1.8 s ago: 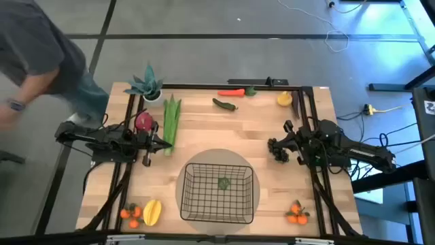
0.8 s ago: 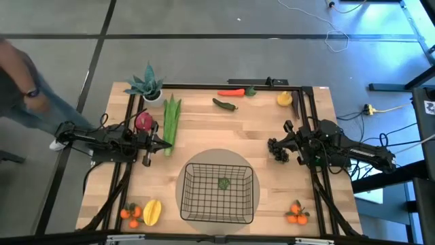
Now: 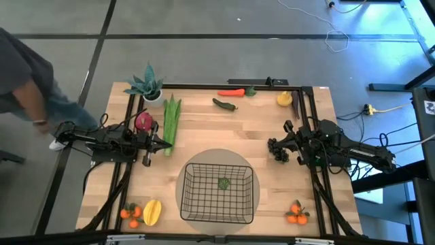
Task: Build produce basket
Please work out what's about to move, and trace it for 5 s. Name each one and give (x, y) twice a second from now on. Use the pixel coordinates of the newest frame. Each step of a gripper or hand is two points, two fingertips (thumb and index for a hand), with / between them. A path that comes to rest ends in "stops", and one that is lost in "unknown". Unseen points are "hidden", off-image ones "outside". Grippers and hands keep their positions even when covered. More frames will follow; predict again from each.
hand on the right: (41, 133)/(49, 133) outside (33, 13)/(41, 14) (33, 35)/(40, 38) (33, 57)/(39, 63) (33, 80)/(38, 88) (32, 92)/(43, 99) (32, 105)/(49, 110) (31, 115)/(53, 118) outside (32, 104)/(41, 101)
robot's left gripper: (172, 146)/(172, 146) (172, 145)/(172, 145) (170, 132)/(170, 132) (167, 117)/(167, 117) (168, 118)/(168, 118) (167, 125)/(167, 125) (166, 125)/(166, 125) (166, 125)/(169, 125) (167, 120)/(172, 120) stops

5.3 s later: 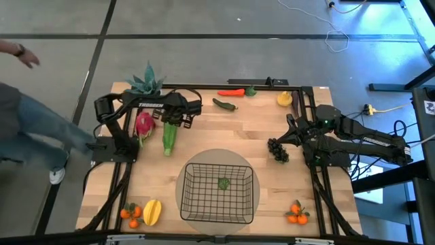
green leafy vegetable: (171, 123) (171, 123) (172, 123) (174, 119) (190, 108) (211, 116) (234, 144) (249, 165) (253, 166) (258, 168) (254, 171)
hand on the left: outside (15, 52)/(3, 56) outside (32, 68)/(30, 73) (45, 53)/(43, 58) (69, 47)/(67, 52) (93, 40)/(95, 47) (101, 33)/(109, 43) (94, 31)/(100, 45) (86, 28)/(91, 46) (72, 14)/(69, 30)
hand on the right: (31, 67)/(39, 64) (45, 27)/(57, 27) (72, 5)/(80, 5) outside (107, 18)/(110, 12) (136, 12)/(139, 13) (167, 14)/(170, 19) (173, 8)/(178, 13) (154, 8)/(159, 21) (134, 8)/(140, 28) (136, 3)/(145, 6)
robot's left gripper: (168, 120)/(173, 122) (168, 122)/(172, 124) (171, 123)/(171, 123) (176, 118)/(176, 118) (189, 107)/(189, 107) (206, 117)/(206, 117) (229, 147)/(229, 147) (244, 169)/(244, 169) (252, 174)/(252, 174) (251, 176)/(251, 176) (249, 174)/(249, 174)
robot's right gripper: (276, 143)/(276, 143) (276, 143)/(276, 143) (276, 143)/(276, 143) (276, 143)/(276, 143) (276, 143)/(276, 143) (279, 147)/(279, 147) (286, 138)/(286, 138) (297, 134)/(297, 134) (292, 135)/(292, 135) stops

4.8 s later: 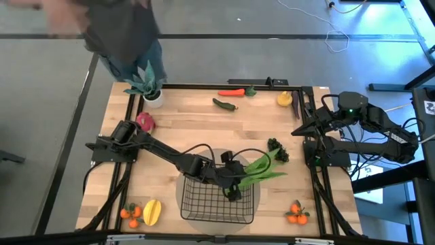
hand on the left: (83, 17)/(80, 31) (50, 9)/(48, 27) (92, 19)/(92, 34) (90, 59)/(89, 69) (102, 58)/(98, 66) (118, 33)/(120, 46) (130, 19)/(133, 34) (111, 13)/(111, 27) (73, 10)/(70, 21) (42, 7)/(38, 16) outside
hand on the right: (136, 3)/(145, 6) outside (143, 15)/(151, 23) (165, 38)/(172, 45) (147, 37)/(153, 46) (114, 17)/(126, 31) (110, 4)/(123, 21) (97, 2)/(101, 16) (68, 2)/(63, 12) (36, 16)/(27, 24) outside
robot's left gripper: (248, 175)/(248, 175) (248, 173)/(249, 175) (248, 173)/(249, 177) (248, 174)/(248, 179) (240, 164)/(241, 168) (210, 156)/(211, 160) (169, 190)/(173, 191) (154, 207)/(158, 208) (152, 211)/(155, 212) (148, 209)/(152, 210) (146, 208)/(150, 209)
robot's right gripper: (291, 135)/(291, 135) (291, 135)/(291, 135) (291, 136)/(291, 136) (291, 136)/(291, 136) (291, 136)/(291, 136) (292, 138)/(292, 138) (293, 139)/(293, 139) (293, 140)/(293, 140) (298, 147)/(298, 147) stops

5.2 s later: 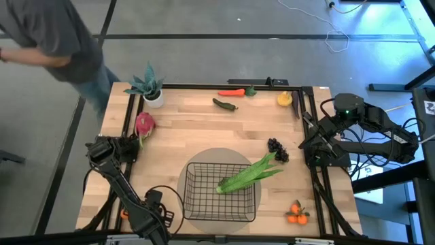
robot's left gripper: (146, 207)/(150, 208) (149, 209)/(153, 210) (154, 206)/(155, 206) (163, 203)/(163, 203) (186, 189)/(186, 189) (208, 178)/(208, 178) (210, 183)/(210, 183) (213, 186)/(213, 186) (214, 186)/(214, 186) (214, 183)/(216, 186) (212, 179)/(214, 182)
robot's right gripper: (298, 148)/(298, 148) (298, 148)/(298, 148) (298, 148)/(298, 148) (298, 148)/(298, 148) (298, 148)/(298, 148) (298, 148)/(298, 148) (299, 149)/(299, 149) (304, 156)/(304, 156) stops

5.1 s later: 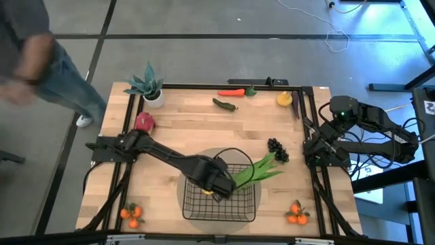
hand on the left: outside outside (50, 79)/(52, 87) (49, 76)/(49, 84) (48, 72)/(43, 78) (23, 84)/(17, 89) outside outside outside outside outside
hand on the right: (3, 94)/(12, 103) outside (116, 55)/(123, 56) (121, 51)/(127, 55) (128, 33)/(133, 35) (94, 79)/(103, 81) (49, 110)/(58, 111) (38, 144)/(47, 145) (29, 182)/(39, 184) outside outside
robot's left gripper: (212, 177)/(214, 180) (201, 153)/(205, 156) (201, 130)/(205, 131) (174, 126)/(178, 128) (153, 128)/(157, 128) (139, 124)/(143, 123) (139, 122)/(143, 121) (138, 121)/(142, 121) (137, 123)/(141, 123) (141, 123)/(141, 123) (144, 125)/(145, 125)
robot's right gripper: (303, 155)/(303, 155) (301, 153)/(301, 153) (300, 152)/(300, 152) (300, 151)/(300, 151) (296, 145)/(296, 145) (293, 140)/(293, 140) (292, 138)/(292, 138) stops

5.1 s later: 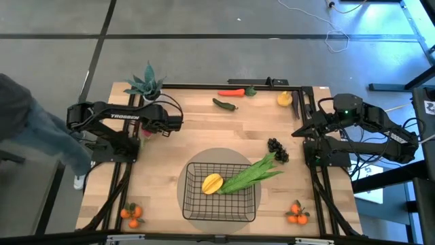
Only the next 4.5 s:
pink dragon fruit: (148, 126) (160, 128) (171, 130) (193, 151) (209, 183) (213, 200) (213, 199) (213, 198) (212, 200) (211, 202)
hand on the right: outside (46, 127)/(55, 125) (15, 151)/(26, 148) (35, 144)/(46, 140) (30, 145)/(41, 141) (27, 145)/(38, 142) (28, 144)/(39, 140) (33, 144)/(43, 140) (41, 145)/(51, 140) (15, 193)/(27, 187)
robot's left gripper: (147, 125)/(147, 125) (158, 125)/(158, 125) (167, 126)/(167, 126) (190, 146)/(190, 146) (211, 184)/(211, 184) (212, 199)/(212, 199) (211, 197)/(211, 197) (209, 197)/(209, 197) (209, 198)/(209, 199) (208, 198)/(209, 201)

